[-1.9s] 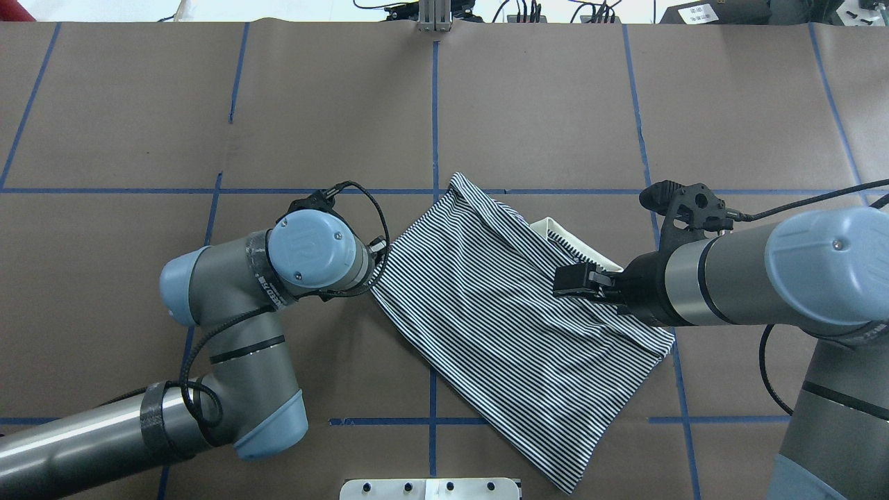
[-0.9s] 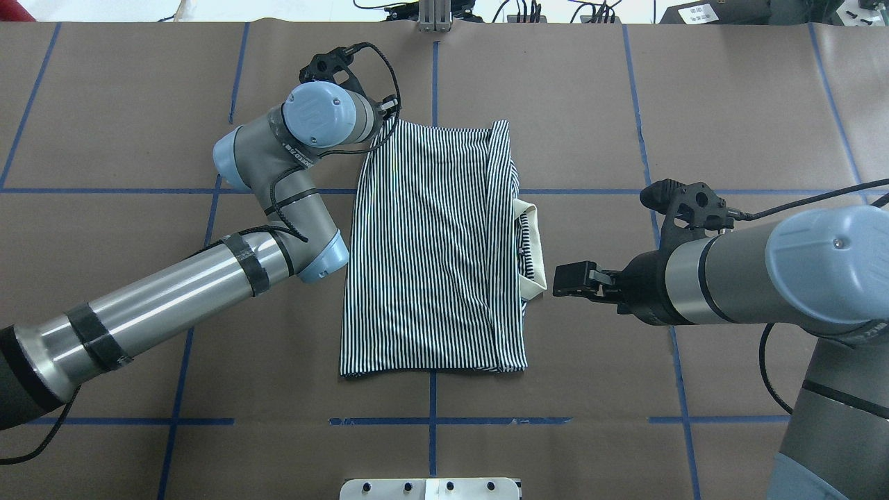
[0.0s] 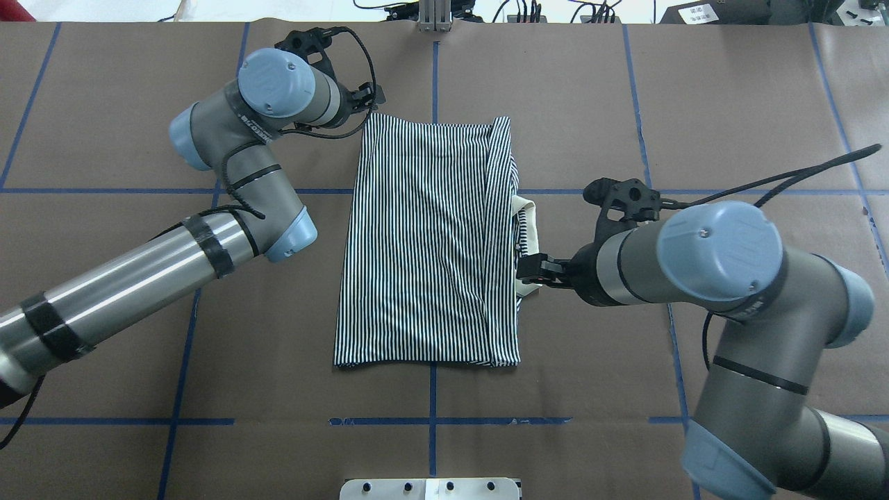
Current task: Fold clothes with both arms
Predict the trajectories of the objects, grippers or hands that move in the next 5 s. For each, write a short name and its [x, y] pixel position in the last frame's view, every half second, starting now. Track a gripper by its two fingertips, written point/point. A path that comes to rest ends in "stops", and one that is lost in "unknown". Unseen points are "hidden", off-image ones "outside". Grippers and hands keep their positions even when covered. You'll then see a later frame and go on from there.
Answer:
robot's left gripper: [329, 122]/[372, 106] [294, 147]/[346, 131] [265, 171]/[321, 154] [261, 173]/[317, 156] [262, 174]/[318, 158] [266, 178]/[321, 161] [268, 181]/[324, 165] [274, 182]/[329, 166] [280, 186]/[336, 170] stops
robot's right gripper: [527, 279]/[584, 290] [485, 283]/[541, 285] [464, 306]/[517, 305] [474, 324]/[526, 320] [486, 331]/[537, 324] [495, 332]/[547, 324] [497, 331]/[549, 323] [514, 323]/[565, 313] [558, 322]/[610, 309] [537, 301]/[590, 286] [495, 286]/[544, 272]

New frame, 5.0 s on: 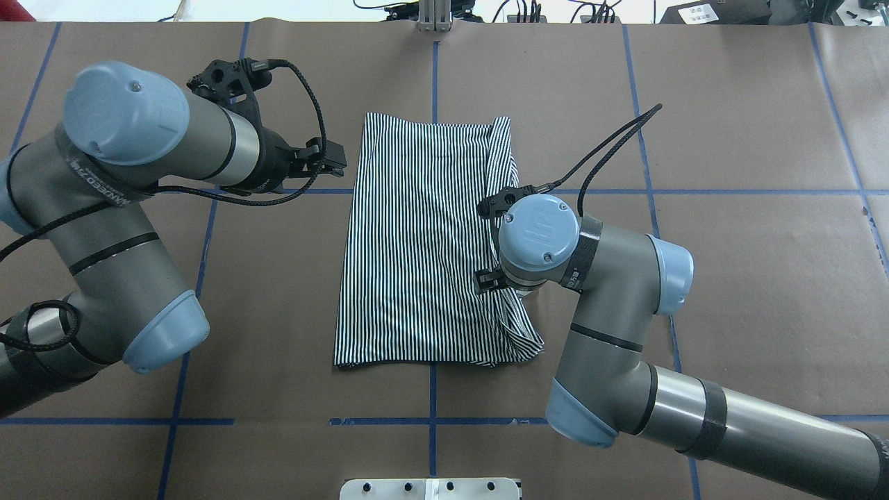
robot's right gripper: [495, 286]/[545, 272] [497, 298]/[546, 282] [493, 306]/[542, 290] [499, 313]/[548, 297] [511, 315]/[560, 299] [530, 312]/[580, 297] [568, 305]/[618, 288] [535, 272]/[587, 255] [492, 242]/[540, 226] [503, 245]/[550, 229] [519, 242]/[567, 226]

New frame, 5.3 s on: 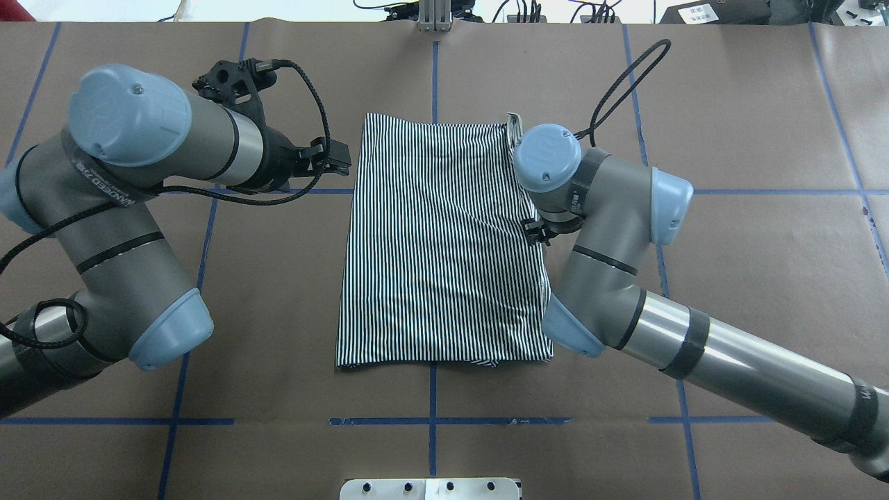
robot's left gripper: [290, 184]/[344, 169] [292, 183]/[346, 168] [294, 182]/[349, 166] [298, 247]/[348, 220] [315, 329]/[361, 300] [322, 348]/[366, 319] [324, 359]/[369, 331] [331, 361]/[365, 340] [350, 351]/[353, 349] stops
robot's right gripper: [550, 241]/[598, 224] [581, 222]/[631, 203] [505, 178]/[555, 160] [499, 192]/[552, 182] [508, 218]/[564, 215] [506, 224]/[563, 222] [505, 224]/[562, 222] [505, 224]/[561, 222] [505, 223]/[562, 221] [505, 227]/[562, 229] [479, 265]/[532, 290]

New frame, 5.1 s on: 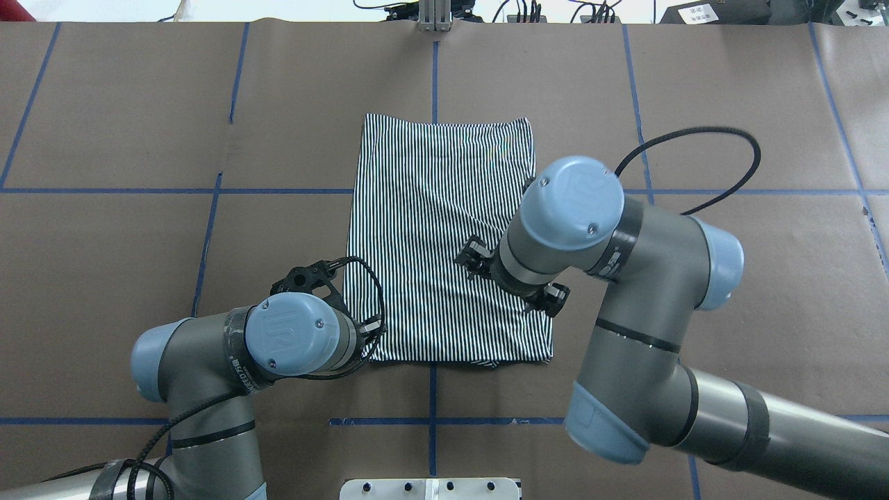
striped shirt: [446, 244] [446, 244] [446, 244] [446, 244] [446, 244] [446, 244] [446, 244] [444, 255] [441, 267] [435, 299] [436, 275]
robot's left gripper: [354, 345]/[356, 344] [359, 341]/[361, 340] [361, 340]/[362, 339] [361, 338]/[363, 338] [361, 338]/[362, 337] [361, 338]/[363, 337] [363, 337]/[364, 336] [364, 338]/[365, 337] [368, 363]/[370, 362] [359, 412]/[361, 411] [357, 374]/[359, 373]
robot's right gripper: [474, 276]/[525, 306] [470, 305]/[510, 344] [477, 317]/[515, 355] [479, 328]/[517, 365] [483, 334]/[509, 359] [484, 335]/[506, 357] [487, 336]/[498, 347] [488, 338]/[490, 340] [484, 352]/[485, 354] [477, 396]/[479, 397] [485, 341]/[487, 343]

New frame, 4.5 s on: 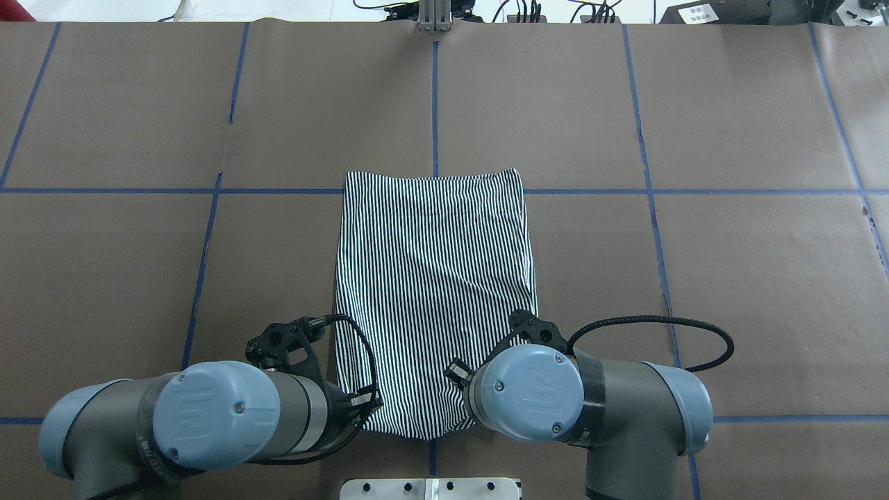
striped shirt: [435, 301] [436, 274] [436, 250] [433, 245] [434, 242] [435, 240] [435, 240] [435, 240] [436, 238] stops
robot's left gripper: [358, 413]/[360, 412] [357, 368]/[359, 367] [351, 274]/[353, 273] [357, 258]/[358, 257] [346, 190]/[358, 180] [282, 122]/[321, 93] [253, 127]/[300, 98] [247, 131]/[294, 102] stops
robot's right gripper: [477, 395]/[479, 397] [486, 336]/[488, 338] [481, 249]/[483, 251] [466, 207]/[468, 208] [464, 170]/[478, 179] [467, 111]/[507, 132] [443, 132]/[491, 149] [428, 203]/[478, 211] [422, 239]/[471, 236] [439, 235]/[487, 226] [475, 199]/[521, 184]

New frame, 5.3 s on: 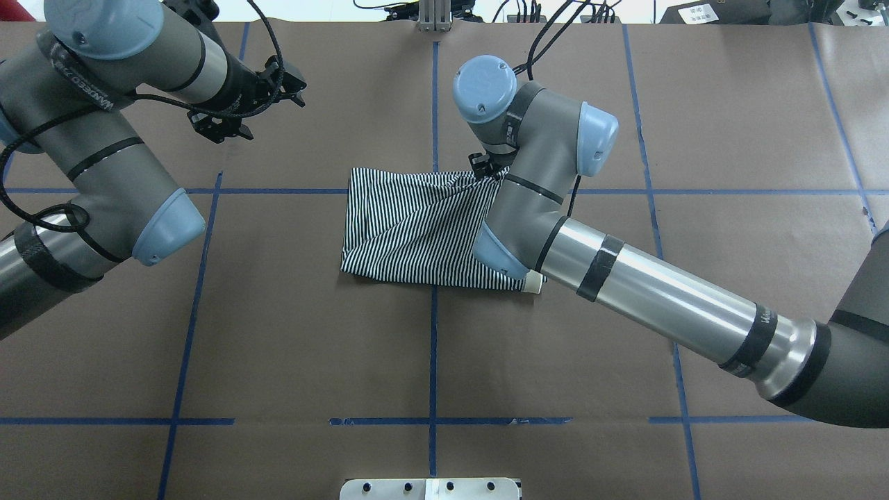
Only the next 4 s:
robot's left gripper: [251, 133]/[299, 103] [262, 134]/[308, 106] [332, 176]/[374, 157] [366, 191]/[398, 183] [375, 191]/[401, 186] [378, 198]/[405, 193] [371, 187]/[398, 183] [364, 183]/[390, 179] [363, 186]/[389, 181]
robot's right gripper: [498, 174]/[543, 156] [499, 141]/[545, 123] [497, 94]/[547, 87] [507, 68]/[559, 67] [510, 58]/[562, 59] [515, 51]/[568, 53] stops

